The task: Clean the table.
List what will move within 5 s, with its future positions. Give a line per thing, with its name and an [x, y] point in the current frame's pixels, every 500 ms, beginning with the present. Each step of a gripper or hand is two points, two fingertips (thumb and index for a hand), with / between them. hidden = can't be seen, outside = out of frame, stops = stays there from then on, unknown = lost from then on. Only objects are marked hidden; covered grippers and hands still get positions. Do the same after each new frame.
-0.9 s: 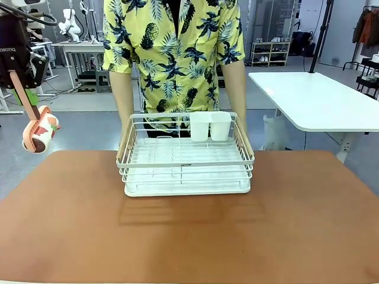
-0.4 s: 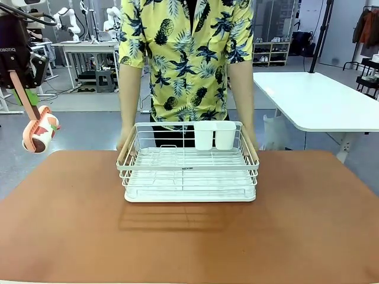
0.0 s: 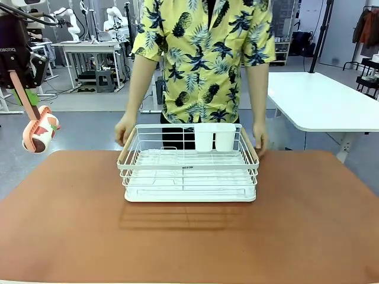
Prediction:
pink-handled lint roller: [36, 119] [36, 119] [37, 120] [59, 132] [83, 138] [89, 144] [89, 157] [94, 165] [94, 167] [94, 173] [94, 173]
human hand on the left: [125, 143]/[121, 146] [156, 138]/[155, 142] [159, 137]/[158, 142] [141, 138]/[139, 142] [139, 137]/[136, 141] [148, 137]/[146, 141] [155, 137]/[153, 141] [150, 137]/[149, 141] [152, 137]/[150, 141] [149, 137]/[147, 141] [148, 137]/[146, 141]
human hand on the right: [257, 147]/[259, 157] [251, 138]/[252, 145] [239, 136]/[240, 142] [219, 134]/[220, 141] [213, 133]/[213, 140] [217, 133]/[217, 140] [220, 133]/[220, 140] [223, 133]/[224, 140] [220, 133]/[220, 140] stops
robot's left gripper: [34, 103]/[24, 103] [34, 103]/[24, 103] [34, 103]/[24, 103] [55, 115]/[47, 117] [82, 128]/[79, 132] [85, 140]/[83, 145] [84, 148]/[82, 153] [91, 149]/[86, 163] [92, 150]/[85, 167] [76, 153]/[66, 173] [67, 143]/[56, 162]

